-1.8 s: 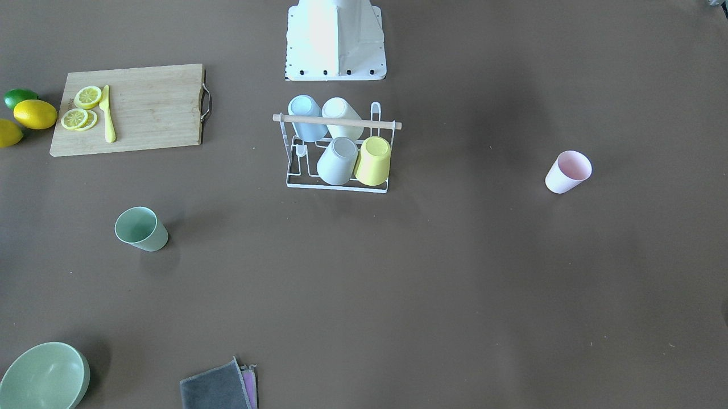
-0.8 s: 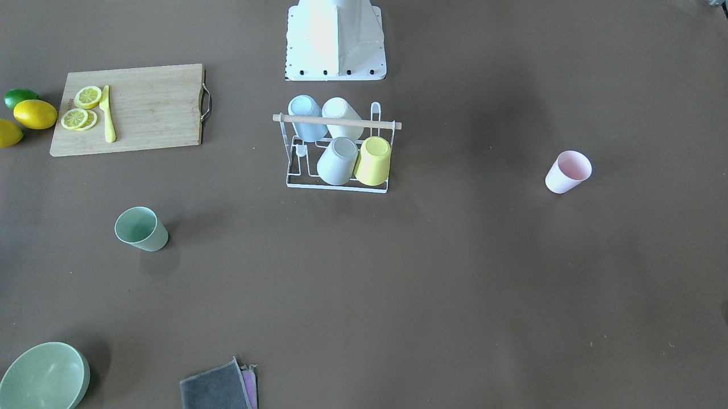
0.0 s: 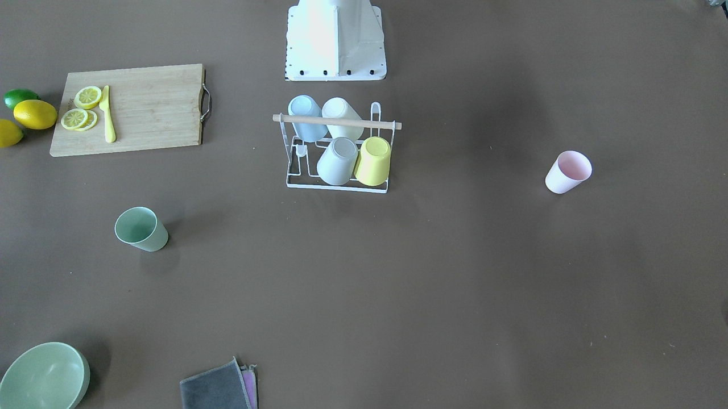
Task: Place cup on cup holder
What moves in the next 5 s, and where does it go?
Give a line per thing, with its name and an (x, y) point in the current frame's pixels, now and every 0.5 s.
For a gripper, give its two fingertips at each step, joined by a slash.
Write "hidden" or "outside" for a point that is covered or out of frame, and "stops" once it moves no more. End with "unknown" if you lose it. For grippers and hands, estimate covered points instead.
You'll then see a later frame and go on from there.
green cup: (141, 228) (141, 228) (141, 228) (141, 228) (141, 228) (141, 228) (140, 228) (139, 227) (136, 226) (131, 224) (123, 221)
robot's left gripper: outside outside outside outside outside outside/(725, 137) outside/(693, 164) (727, 178)/(677, 175) (710, 189)/(664, 187) (662, 206)/(620, 204) (627, 206)/(585, 203)
robot's right gripper: outside (18, 191)/outside (83, 217)/(26, 236) (134, 241)/(82, 266) (170, 238)/(127, 269) (177, 225)/(145, 259) (177, 218)/(152, 253) (170, 214)/(147, 249) (160, 213)/(138, 248) (151, 213)/(130, 249) (144, 211)/(122, 248)

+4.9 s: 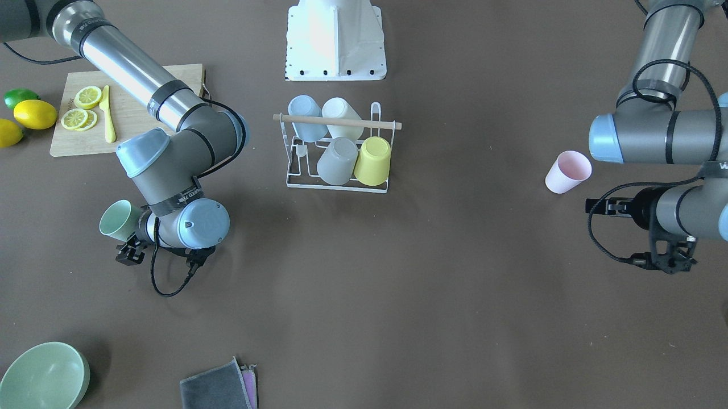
green cup: (124, 222) (121, 221) hidden hidden hidden hidden hidden (85, 202) (119, 195) (152, 189) (191, 174)
robot's left gripper: (632, 208)/(590, 205) (613, 197)/(570, 191) (610, 194)/(568, 185) (595, 192)/(555, 183) (588, 196)/(549, 187) (585, 198)/(547, 189) (583, 197)/(545, 188) (580, 193)/(543, 184) (583, 189)/(546, 179) stops
robot's right gripper: (145, 212)/(123, 248) (135, 211)/(117, 242) (108, 210)/(90, 237) (72, 208)/(47, 237) (65, 189)/(39, 217) (78, 183)/(54, 212) (82, 192)/(58, 222) (100, 197)/(80, 228) (133, 194)/(117, 227) (172, 185)/(153, 218) (197, 185)/(176, 219)

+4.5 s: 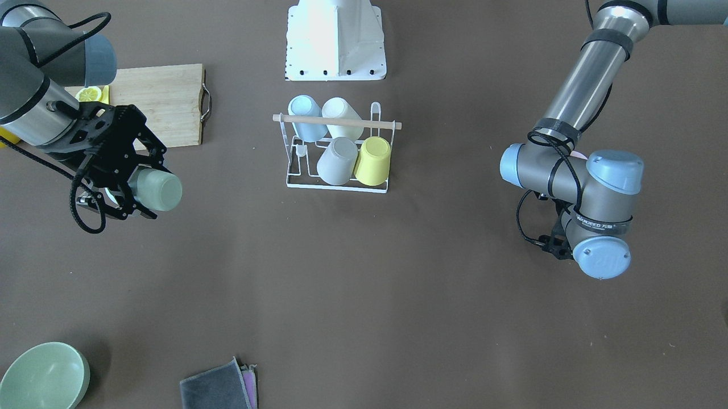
green cup: (152, 189) (192, 174) (231, 159) (271, 144) (289, 142) (302, 141) (305, 140) (308, 140) (308, 142) (304, 149) (301, 155)
pink cup: (568, 172) (567, 171) (566, 170) (565, 169) hidden hidden hidden hidden hidden hidden (528, 181)
robot's left gripper: (583, 189)/(546, 178) (581, 188)/(545, 176) (581, 187)/(545, 175) (575, 183)/(542, 171) (571, 176)/(545, 167) (580, 165)/(553, 156) (599, 165)/(569, 153) (620, 184)/(588, 168) (591, 211)/(559, 191) (562, 227)/(529, 206) (533, 205)/(502, 178)
robot's right gripper: (172, 185)/(154, 218) (197, 185)/(176, 219) (247, 166)/(227, 200) (305, 137)/(287, 171) (318, 140)/(299, 173) (329, 138)/(312, 168) (331, 140)/(315, 168) (330, 140)/(314, 168) (332, 138)/(316, 166) (333, 129)/(311, 167) (332, 129)/(310, 168)

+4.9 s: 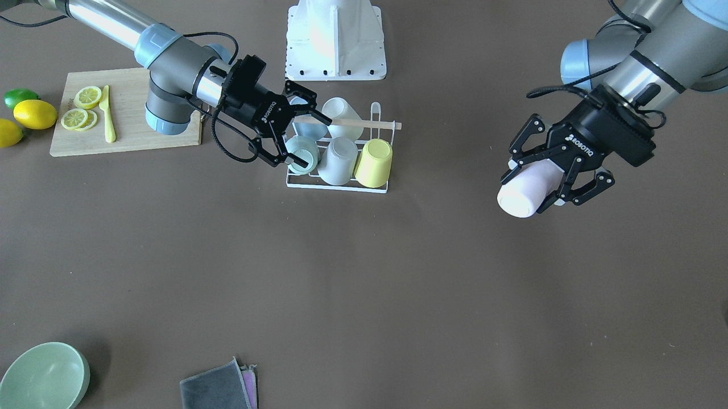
pink cup: (531, 189) (514, 145) (485, 117) (450, 98) (414, 79) (391, 79) (380, 82) (377, 87) (375, 92) (375, 101) (376, 110)
robot's left gripper: (537, 212)/(505, 187) (521, 171)/(494, 137) (470, 136)/(446, 98) (437, 101)/(413, 70) (412, 90)/(387, 70) (390, 89)/(366, 71) (387, 91)/(363, 73) (384, 97)/(361, 79) (382, 102)/(357, 84) (378, 109)/(355, 92) (376, 115)/(353, 99)
robot's right gripper: (333, 129)/(310, 168) (333, 130)/(311, 168) (337, 124)/(312, 162) (320, 116)/(292, 154) (261, 146)/(224, 180) (121, 184)/(65, 206) outside outside outside outside outside

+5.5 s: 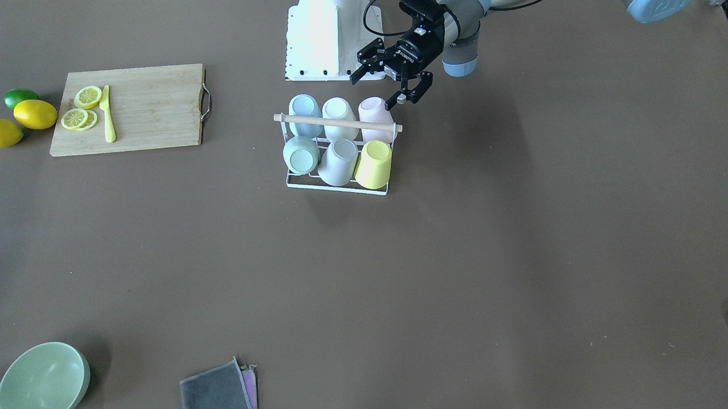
robot's left gripper: (383, 108)/(352, 85) (401, 83)/(367, 57) (407, 102)/(373, 76) (450, 169)/(412, 139) (543, 217)/(492, 193) (616, 215)/(563, 201) (673, 192)/(623, 192) (718, 163)/(676, 168) outside outside outside

